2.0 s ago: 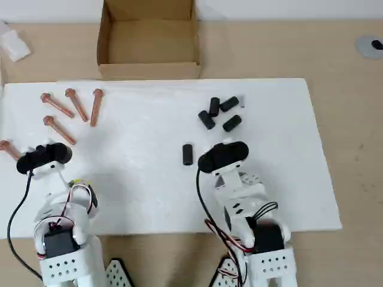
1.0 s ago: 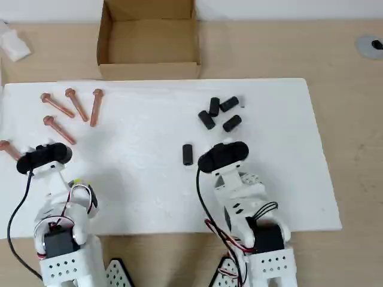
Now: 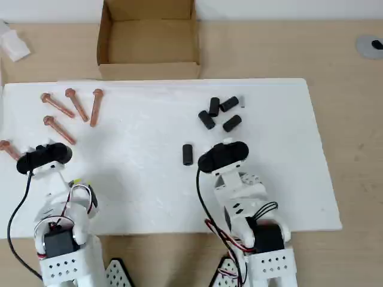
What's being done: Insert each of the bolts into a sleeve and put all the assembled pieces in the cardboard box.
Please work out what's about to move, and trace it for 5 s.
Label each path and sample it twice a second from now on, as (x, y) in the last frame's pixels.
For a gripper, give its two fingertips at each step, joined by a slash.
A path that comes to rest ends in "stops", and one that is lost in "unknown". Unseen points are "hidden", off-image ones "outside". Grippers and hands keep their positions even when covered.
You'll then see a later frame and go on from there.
left gripper: (60, 178)/(66, 176) (60, 178)/(66, 176) (60, 178)/(66, 176) (60, 178)/(66, 176) (60, 178)/(66, 176) (58, 178)/(64, 176) (37, 173)/(44, 170) (2, 155)/(11, 148) (2, 157)/(13, 147) (4, 159)/(16, 147) (7, 156)/(18, 147)
right gripper: (225, 171)/(231, 169) (225, 171)/(231, 169) (225, 171)/(231, 169) (225, 171)/(231, 169) (225, 171)/(231, 169) (227, 171)/(233, 169) (235, 168)/(241, 167) (233, 156)/(241, 154) (233, 160)/(242, 157) (233, 160)/(242, 158) (224, 160)/(234, 157)

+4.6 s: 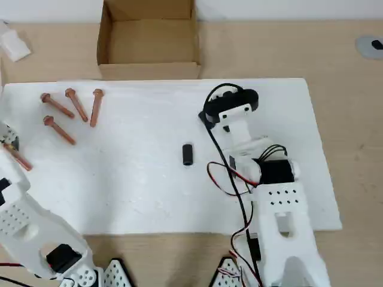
copper bolt: (16, 155) (18, 155) (20, 154) (23, 152) (30, 143) (44, 153) (31, 149) (25, 148) stops
left gripper: (4, 159)/(17, 148) (7, 155)/(18, 147) (11, 152)/(19, 146) (15, 147)/(21, 143) (22, 135)/(29, 132) (36, 144)/(44, 141) (25, 142)/(33, 137) (20, 142)/(28, 136) stops
right gripper: (233, 160)/(242, 158) (222, 160)/(232, 157) (211, 160)/(223, 155) (198, 158)/(213, 152) (182, 150)/(198, 143) (180, 151)/(196, 145) (181, 154)/(197, 148) (181, 156)/(196, 150) (182, 155)/(194, 150) (186, 148)/(196, 145) (183, 126)/(194, 122)

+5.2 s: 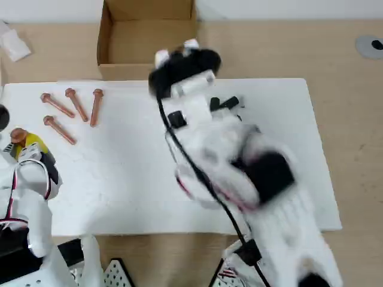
copper bolt: (24, 148) (74, 130) (111, 126) (120, 132) (130, 132) (138, 129) (139, 132) (139, 134) (140, 136) (143, 140) (147, 151)
black sleeve: hidden (189, 147) (167, 156) (159, 160) (153, 159) (153, 157) (153, 157) (153, 157) (153, 158) (153, 158) (156, 161)
left gripper: (19, 142)/(28, 136) (58, 118)/(69, 113) (95, 112)/(110, 107) (103, 117)/(120, 114) (114, 116)/(130, 114) (122, 113)/(139, 112) (123, 116)/(140, 115) (123, 118)/(140, 117) (125, 119)/(141, 118) (128, 123)/(144, 123) (131, 141)/(154, 143)
right gripper: (183, 116)/(194, 111) (186, 155)/(197, 148) (160, 160)/(174, 149) (153, 164)/(165, 152) (147, 164)/(159, 150) (145, 162)/(158, 147) (145, 162)/(158, 147) (145, 162)/(157, 147) (145, 163)/(157, 148) (146, 163)/(158, 148) (149, 166)/(161, 151)

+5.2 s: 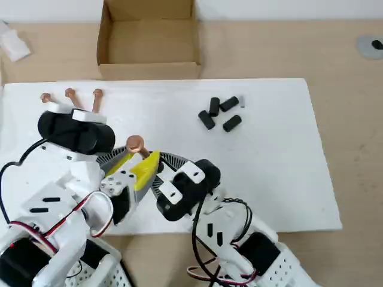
copper bolt: (148, 155) (163, 162) hidden hidden hidden (172, 35) hidden hidden hidden hidden hidden
black sleeve: (157, 164) (162, 159) hidden (165, 33) (168, 34) (171, 34) hidden hidden hidden hidden hidden
left gripper: (130, 148)/(159, 151) (123, 141)/(154, 146) (63, 120)/(80, 119) (44, 117)/(54, 113) (45, 119)/(55, 115) (48, 124)/(58, 121) (49, 125)/(58, 121) (49, 125)/(59, 121) (46, 128)/(59, 121) (44, 130)/(59, 121) (41, 135)/(53, 124)
right gripper: (151, 167)/(163, 153) (154, 164)/(167, 149) (161, 99)/(174, 90) (160, 36)/(171, 32) (163, 36)/(173, 33) (166, 37)/(177, 33) (169, 50)/(185, 45) (174, 59)/(192, 53) (181, 52)/(199, 47) (187, 45)/(205, 40) (189, 54)/(207, 50)

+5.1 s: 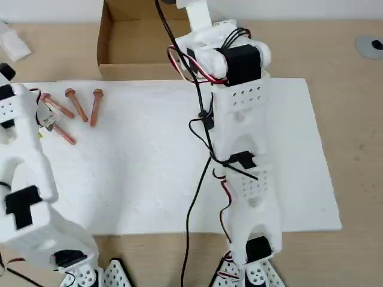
copper bolt: (59, 130) (59, 130) (59, 130) (58, 131) (56, 133) (48, 127) (33, 116) (43, 125) (51, 131) stops
left gripper: (40, 136)/(52, 124) (43, 138)/(54, 124) (40, 131)/(53, 117) (41, 128)/(53, 115) (45, 131)/(53, 123) (39, 124)/(46, 118) (24, 110)/(31, 105) (35, 120)/(45, 116) (45, 127)/(55, 123) stops
right gripper: (189, 56)/(207, 51) (189, 56)/(206, 51) (187, 58)/(205, 53) (186, 60)/(204, 55) (185, 60)/(203, 56) (186, 70)/(204, 66) (189, 96)/(206, 91) (193, 115)/(209, 108) (197, 123)/(212, 114) stops

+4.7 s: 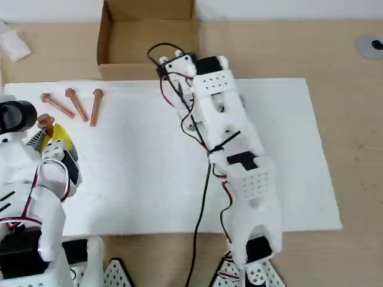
copper bolt: (51, 133) (53, 134) (53, 134) (53, 135) (53, 135) (53, 135) (53, 135) (53, 135) (53, 136) (45, 149) (42, 151)
left gripper: (45, 129)/(56, 124) (47, 130)/(57, 126) (47, 131)/(58, 127) (47, 131)/(58, 127) (47, 131)/(58, 127) (47, 131)/(58, 127) (47, 131)/(58, 127) (47, 131)/(58, 127) (46, 131)/(58, 127) (34, 143)/(46, 135) (29, 144)/(43, 136)
right gripper: (197, 122)/(211, 112) (197, 124)/(212, 114) (200, 124)/(214, 114) (199, 124)/(212, 114) (197, 123)/(209, 115) (198, 121)/(208, 114) (198, 121)/(207, 113) (192, 120)/(201, 112) (187, 99)/(196, 91) (201, 119)/(212, 109) (192, 143)/(204, 133)

